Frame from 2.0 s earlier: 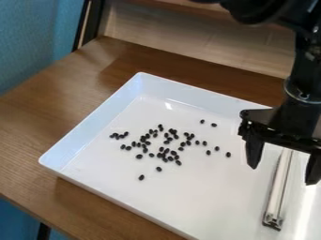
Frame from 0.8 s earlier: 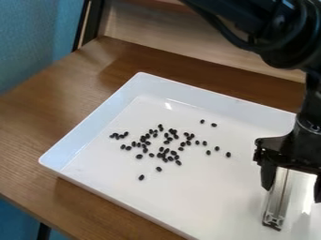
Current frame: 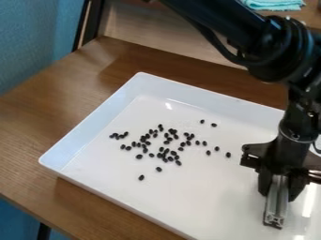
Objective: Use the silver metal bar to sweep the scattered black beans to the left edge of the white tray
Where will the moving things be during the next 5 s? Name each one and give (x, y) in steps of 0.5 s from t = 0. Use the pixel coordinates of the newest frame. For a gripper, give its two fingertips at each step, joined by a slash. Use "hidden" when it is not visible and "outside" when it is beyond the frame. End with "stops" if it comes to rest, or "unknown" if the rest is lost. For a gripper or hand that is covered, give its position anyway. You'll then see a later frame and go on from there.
silver metal bar: (280, 182) (228, 166) (182, 150) (143, 136) (104, 122) (143, 131) (164, 166) (143, 163) (109, 143) (102, 143) (138, 134)
black beans: (165, 144) (162, 143) (151, 142) (126, 139) (102, 135) (102, 136) (102, 136) (102, 136) (101, 136) (96, 140) (96, 140)
black robot gripper: (264, 195)/(291, 201) (214, 174)/(238, 180) (169, 155)/(191, 162) (130, 138)/(152, 147) (91, 121)/(113, 132) (130, 131)/(152, 143) (151, 167)/(173, 178) (130, 166)/(150, 176) (96, 148)/(116, 157) (86, 146)/(107, 157) (124, 134)/(146, 145)

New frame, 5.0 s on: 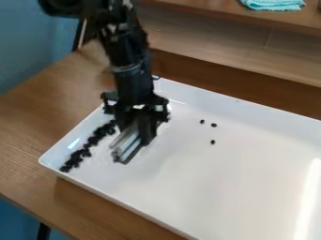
silver metal bar: (138, 134) (187, 139) (233, 148) (243, 155) (227, 142) (192, 131) (145, 129) (112, 130) (132, 127) (182, 134) (246, 161)
black robot gripper: (124, 134)/(146, 145) (174, 141)/(196, 151) (221, 153)/(244, 161) (230, 160)/(253, 167) (215, 147)/(236, 154) (181, 135)/(202, 140) (133, 133)/(155, 138) (101, 132)/(123, 138) (120, 130)/(143, 137) (169, 137)/(194, 144) (231, 167)/(258, 173)

